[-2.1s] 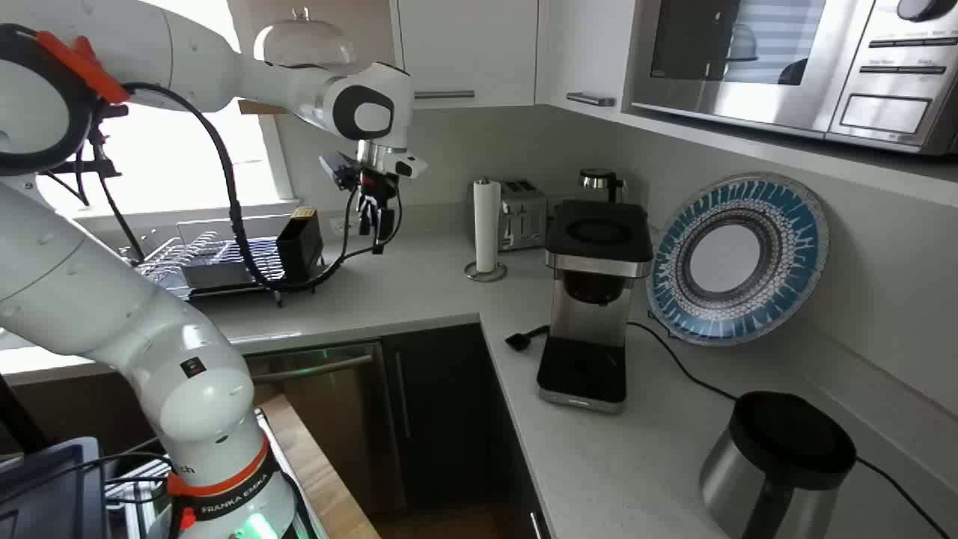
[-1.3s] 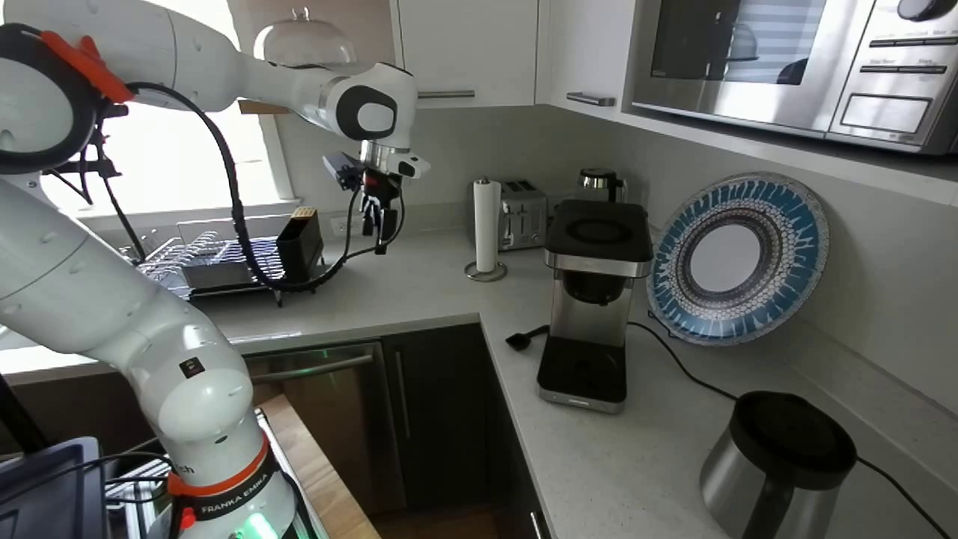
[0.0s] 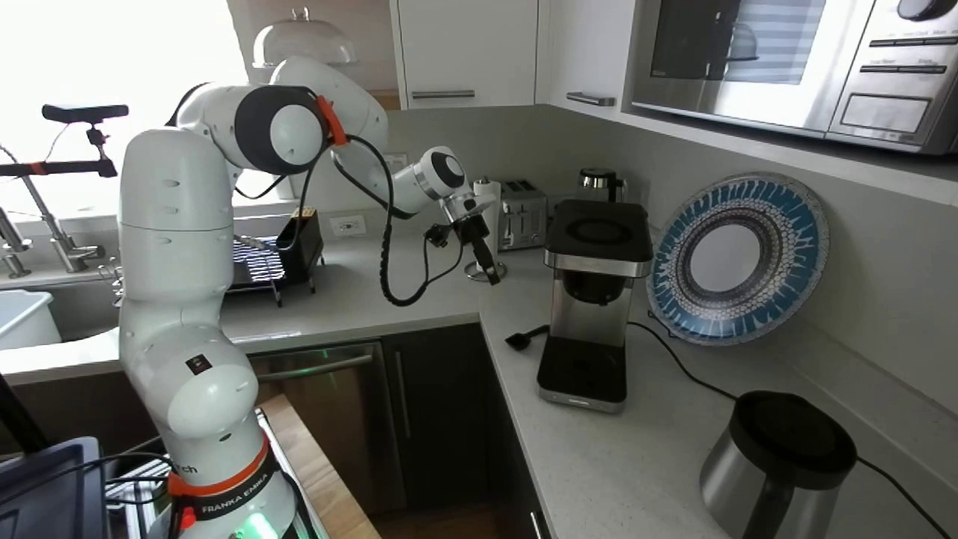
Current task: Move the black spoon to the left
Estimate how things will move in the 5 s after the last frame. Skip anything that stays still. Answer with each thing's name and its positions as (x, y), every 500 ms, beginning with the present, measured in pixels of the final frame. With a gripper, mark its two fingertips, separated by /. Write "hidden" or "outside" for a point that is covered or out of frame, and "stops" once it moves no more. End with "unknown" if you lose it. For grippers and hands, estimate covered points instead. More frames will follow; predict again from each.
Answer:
black spoon: (527, 337) (527, 337) (527, 337) (527, 337) (527, 337) (527, 337) (528, 338) (530, 337) (532, 336) (530, 333) (514, 315)
gripper: (498, 283)/(497, 284) (502, 282)/(500, 284) (522, 293)/(516, 299) (530, 307)/(520, 314) (536, 314)/(524, 323) (542, 322)/(531, 330) (545, 326)/(534, 333) (546, 329)/(536, 335) (545, 331)/(538, 334) (542, 332)/(540, 333) (528, 315)/(527, 315)

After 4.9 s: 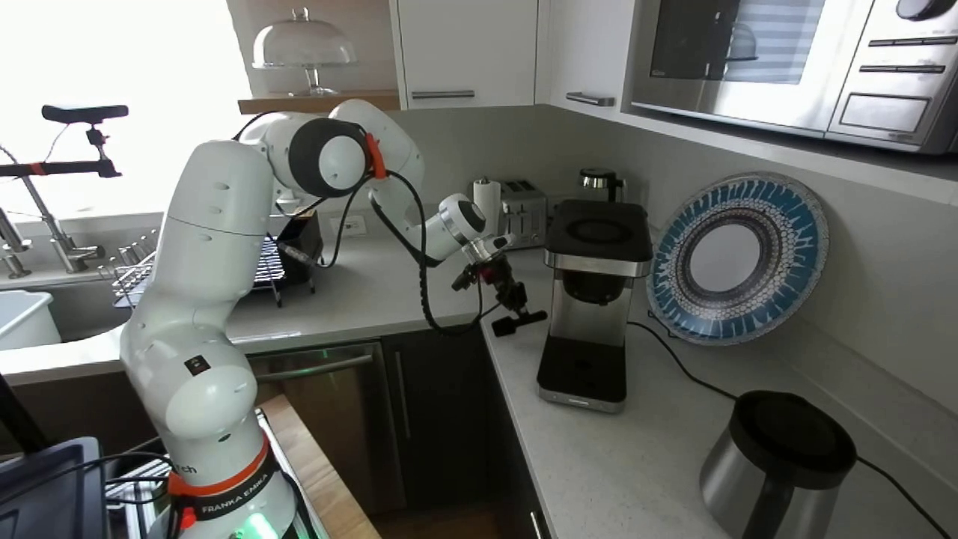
black spoon: (518, 322) (490, 273) (475, 258) (460, 247) (426, 245) (421, 254) (424, 264) (427, 274) (430, 283) stops
gripper: (530, 320)/(529, 321) (503, 270)/(502, 271) (475, 242)/(474, 242) (472, 243)/(472, 243) (434, 244)/(433, 245) (429, 252)/(428, 253) (431, 272)/(430, 273) (435, 279)/(435, 280) stops

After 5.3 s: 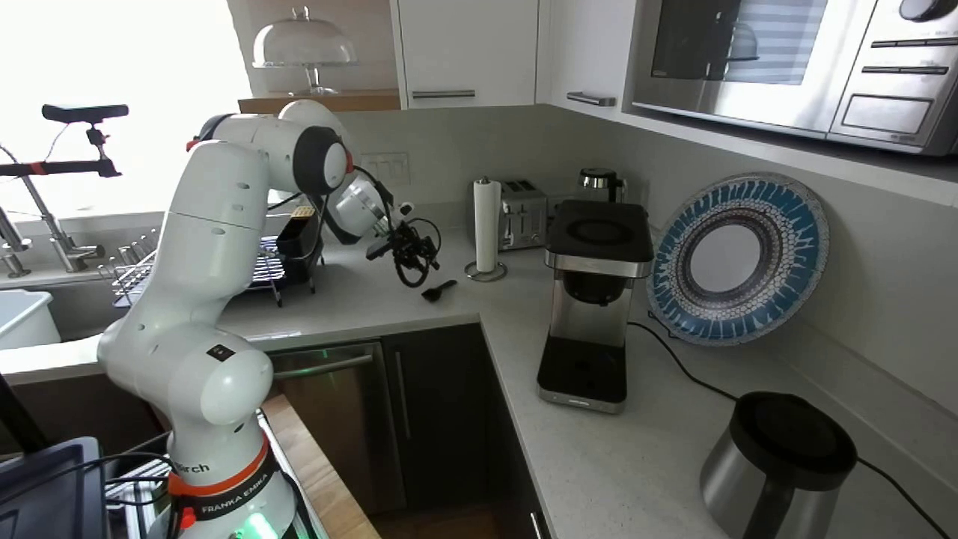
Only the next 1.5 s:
gripper: (439, 267)/(429, 273) (424, 259)/(398, 262) (403, 258)/(377, 253) (396, 251)/(371, 246)

